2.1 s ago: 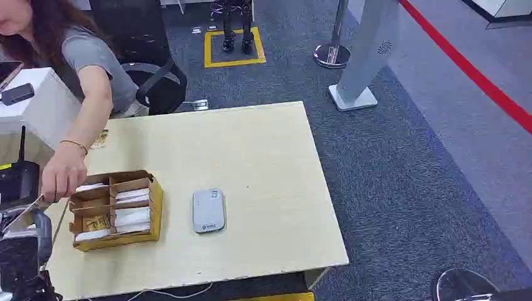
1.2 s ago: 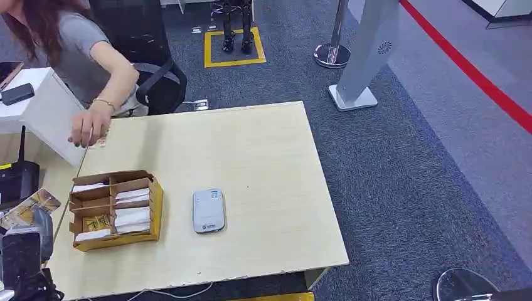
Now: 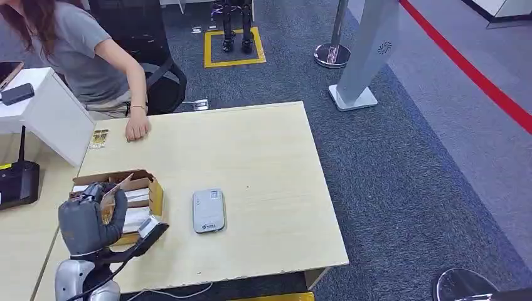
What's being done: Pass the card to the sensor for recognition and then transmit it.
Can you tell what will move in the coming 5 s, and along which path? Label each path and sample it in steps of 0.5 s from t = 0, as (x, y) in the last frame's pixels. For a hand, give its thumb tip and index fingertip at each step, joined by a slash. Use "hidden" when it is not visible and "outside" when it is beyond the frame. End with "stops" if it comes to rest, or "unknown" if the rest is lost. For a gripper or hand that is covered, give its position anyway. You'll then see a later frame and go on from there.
yellow printed card: (115, 190) (153, 195) (167, 199) (180, 206) (188, 212) (196, 218) (197, 216) (152, 187) (108, 168) (82, 166) (57, 164)
grey robot hand: (119, 192)/(107, 186) (159, 196)/(151, 189) (172, 201)/(167, 193) (182, 207)/(180, 199) (189, 213)/(189, 205) (196, 220)/(198, 211) (197, 219)/(198, 210) (156, 188)/(151, 180) (114, 168)/(103, 163) (89, 166)/(75, 163) (63, 164)/(47, 164)
human hand with bracelet: (126, 135)/(130, 141) (126, 135)/(130, 141) (126, 135)/(130, 141) (125, 135)/(129, 141) (125, 135)/(129, 142) (125, 136)/(128, 142) (125, 136)/(128, 142) (124, 132)/(130, 139) (110, 133)/(117, 140) (88, 139)/(93, 147) (66, 145)/(69, 153)

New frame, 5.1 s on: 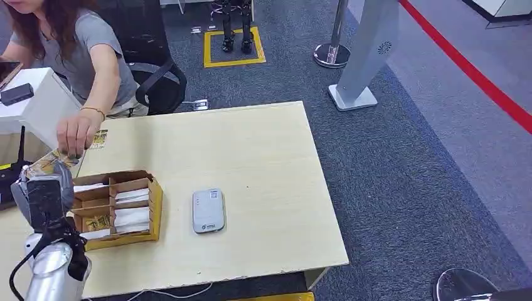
yellow printed card: (52, 164) (82, 152) (112, 140) (136, 131) hidden hidden hidden hidden hidden hidden hidden
grey robot hand: (58, 164)/(42, 164) (70, 181)/(39, 166) (83, 198)/(36, 169) (91, 217)/(33, 176) (92, 235)/(50, 191) (107, 235)/(85, 187) (123, 230)/(107, 183) (138, 228)/(118, 186) (153, 226)/(130, 189) (139, 248)/(121, 211) (113, 271)/(99, 231)
human hand with bracelet: (61, 146)/(64, 155) (84, 138)/(88, 147) (106, 130)/(113, 140) (125, 126)/(132, 137) (127, 131)/(132, 146) stops

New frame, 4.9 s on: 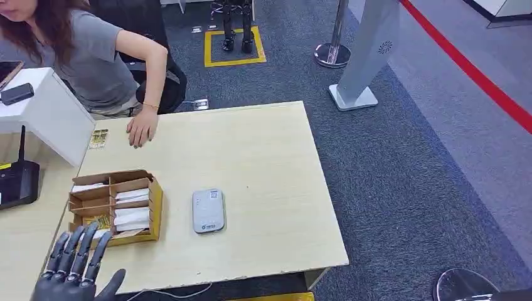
grey robot hand: (122, 271)/(110, 232) (76, 272)/(56, 228) (72, 279)/(56, 226) (100, 278)/(92, 228) (108, 272)/(103, 224) (110, 266)/(105, 220) (113, 260)/(110, 215) (116, 257)/(114, 212) (127, 254)/(125, 209) (132, 249)/(130, 207) (133, 250)/(131, 207)

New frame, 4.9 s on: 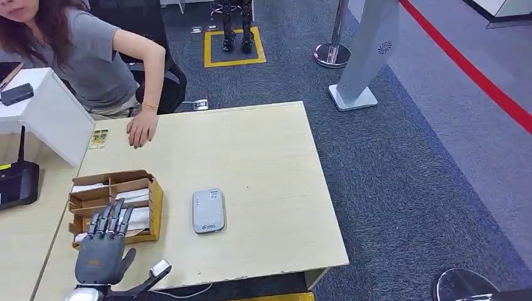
yellow printed card: (127, 234) (127, 234) (127, 234) (127, 234) (127, 234) (125, 232) (128, 217) (133, 199) (125, 180) (98, 160) (71, 140)
grey robot hand: (133, 249)/(131, 206) (133, 250)/(130, 208) (122, 246)/(117, 202) (127, 245)/(125, 203) (132, 243)/(132, 210) (128, 236)/(125, 222) (130, 220)/(125, 210) (134, 201)/(127, 191) (126, 183)/(118, 173) (99, 163)/(92, 153) (72, 143)/(66, 133)
human hand with bracelet: (127, 131)/(131, 146) (127, 131)/(131, 146) (127, 131)/(131, 146) (127, 131)/(131, 146) (127, 131)/(131, 146) (127, 131)/(131, 146) (130, 141)/(140, 154) (133, 153)/(152, 164) (125, 155)/(145, 164) (100, 145)/(112, 151) (74, 134)/(79, 138)

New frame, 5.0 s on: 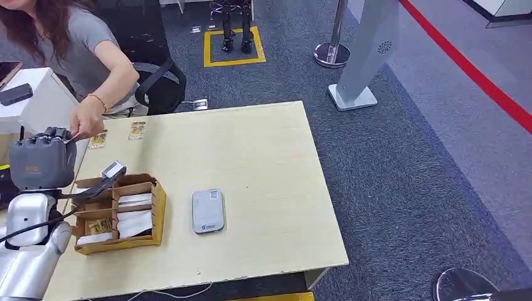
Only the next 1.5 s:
yellow printed card: (71, 140) (71, 137) (141, 132) (176, 134)
grey robot hand: (72, 143)/(66, 133) (74, 144)/(67, 129) (89, 160)/(60, 121) (104, 187)/(36, 141)
human hand with bracelet: (74, 134)/(79, 138) (74, 130)/(79, 135) (140, 126)/(147, 131) (173, 128)/(181, 132)

